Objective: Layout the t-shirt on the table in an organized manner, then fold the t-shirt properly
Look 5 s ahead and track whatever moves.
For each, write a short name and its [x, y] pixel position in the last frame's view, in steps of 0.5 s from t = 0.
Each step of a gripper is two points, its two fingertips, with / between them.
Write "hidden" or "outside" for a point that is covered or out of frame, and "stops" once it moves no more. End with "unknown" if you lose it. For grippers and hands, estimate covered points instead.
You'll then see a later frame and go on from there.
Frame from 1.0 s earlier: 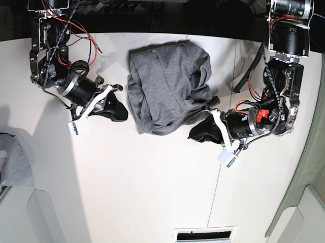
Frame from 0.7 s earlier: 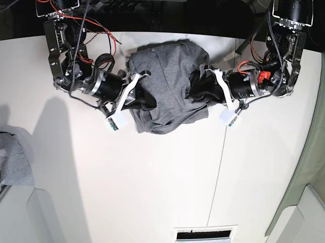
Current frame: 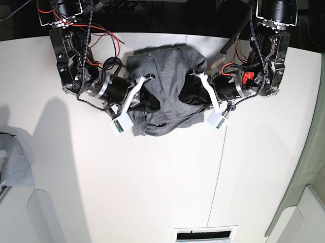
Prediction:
robot's left gripper: [178, 97]/[176, 96] [180, 92]/[177, 90] [190, 77]/[188, 75] [206, 87]/[204, 86] [217, 80]/[215, 79] [198, 80]/[196, 78] [175, 85]/[173, 83] [191, 83]/[188, 82] [192, 108]/[190, 106] [184, 112]/[181, 111] [202, 119]/[199, 117]
robot's right gripper: [158, 110]/[158, 110] [166, 100]/[166, 100] [160, 82]/[160, 82] [146, 108]/[146, 108] [122, 118]/[122, 118] [152, 108]/[152, 108] [167, 105]/[167, 105] [154, 105]/[154, 105] [154, 106]/[154, 106] [157, 101]/[157, 101] [154, 101]/[154, 101]

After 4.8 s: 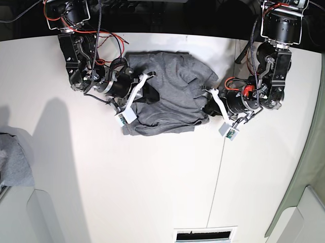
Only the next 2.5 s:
robot's left gripper: [204, 112]/[202, 111] [199, 121]/[197, 120] [213, 101]/[211, 99] [257, 52]/[254, 50] [251, 5]/[249, 3] outside
robot's right gripper: [154, 100]/[154, 100] [155, 120]/[155, 120] [141, 132]/[141, 132] [118, 128]/[118, 128] [89, 46]/[89, 46] outside

